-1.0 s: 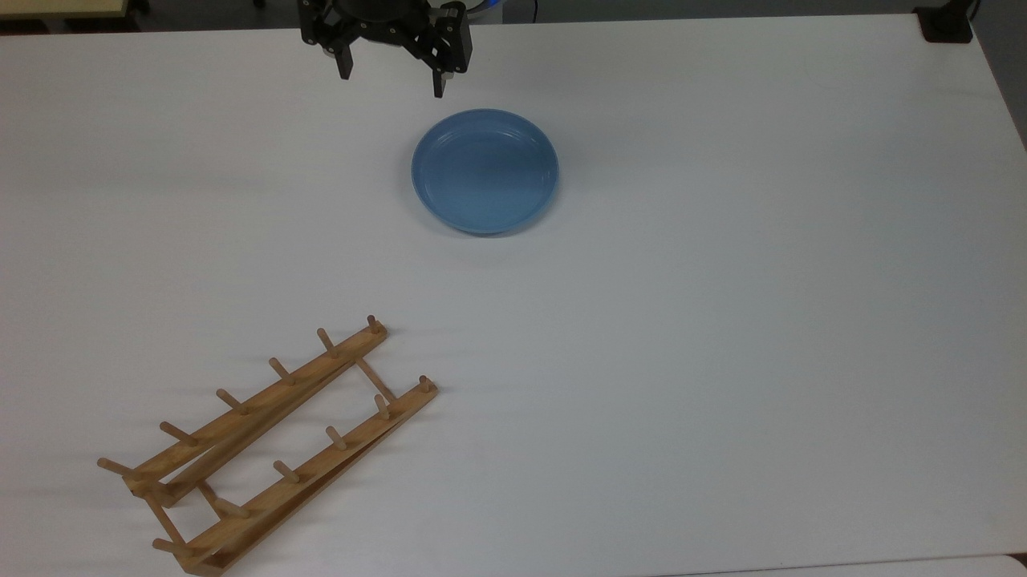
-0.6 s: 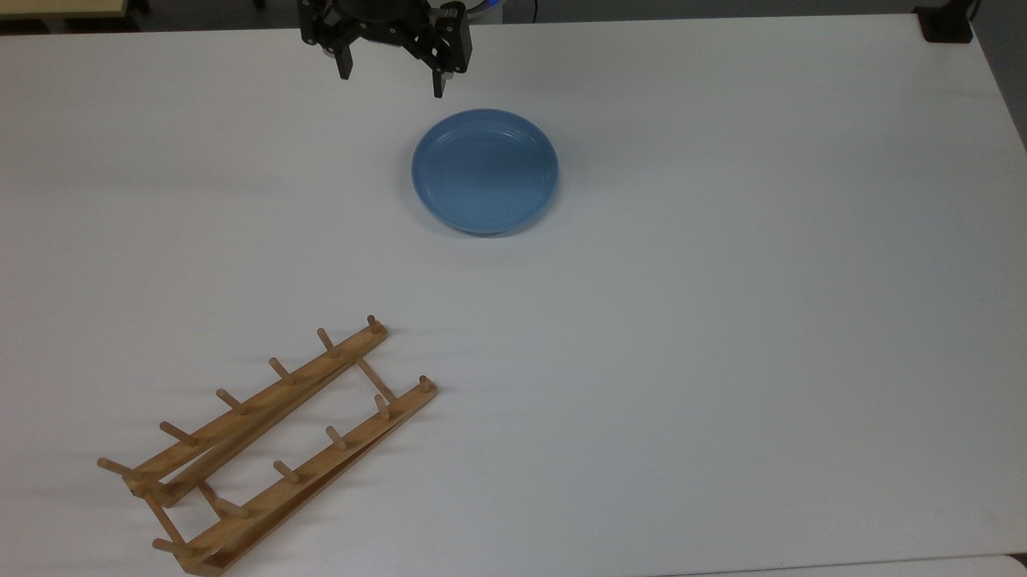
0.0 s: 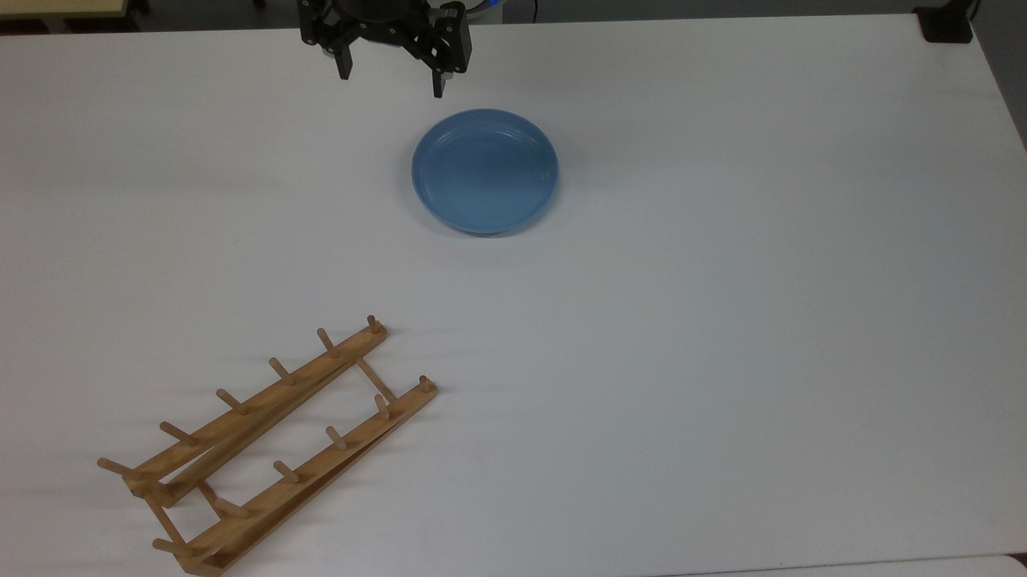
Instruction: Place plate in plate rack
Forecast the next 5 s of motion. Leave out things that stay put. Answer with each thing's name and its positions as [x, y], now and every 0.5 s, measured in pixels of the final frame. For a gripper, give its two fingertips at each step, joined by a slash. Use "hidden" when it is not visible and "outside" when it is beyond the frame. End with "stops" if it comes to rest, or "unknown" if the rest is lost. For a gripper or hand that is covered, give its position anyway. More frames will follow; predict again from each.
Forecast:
blue plate: [485, 171] [485, 171] [485, 171] [485, 171] [485, 172] [488, 182] [481, 205] [442, 236] [340, 292] [277, 333] [286, 357]
gripper: [351, 74]/[436, 91] [342, 84]/[428, 94] [340, 159]/[416, 164] [382, 182]/[432, 170] [412, 197]/[434, 190] [419, 197]/[425, 195] [408, 214]/[412, 213] [364, 218]/[369, 217] [236, 237]/[242, 239] [175, 255]/[180, 258] [198, 286]/[203, 289]

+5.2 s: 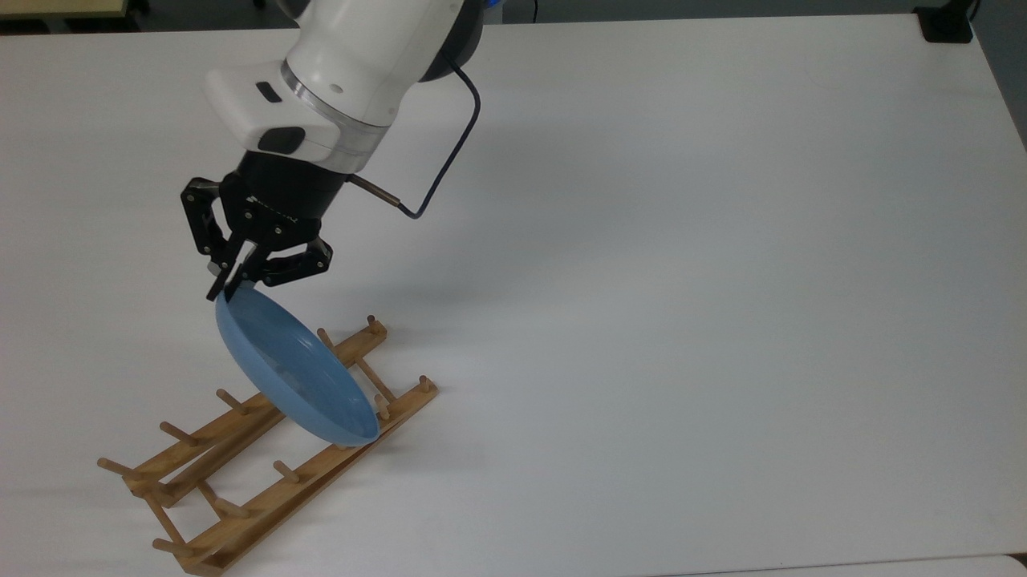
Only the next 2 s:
blue plate: [298, 364] [316, 381] stops
gripper: [213, 296]/[218, 298] [235, 321]/[239, 323] [238, 319]/[303, 344] [256, 299]/[348, 336] [329, 202]/[416, 235]

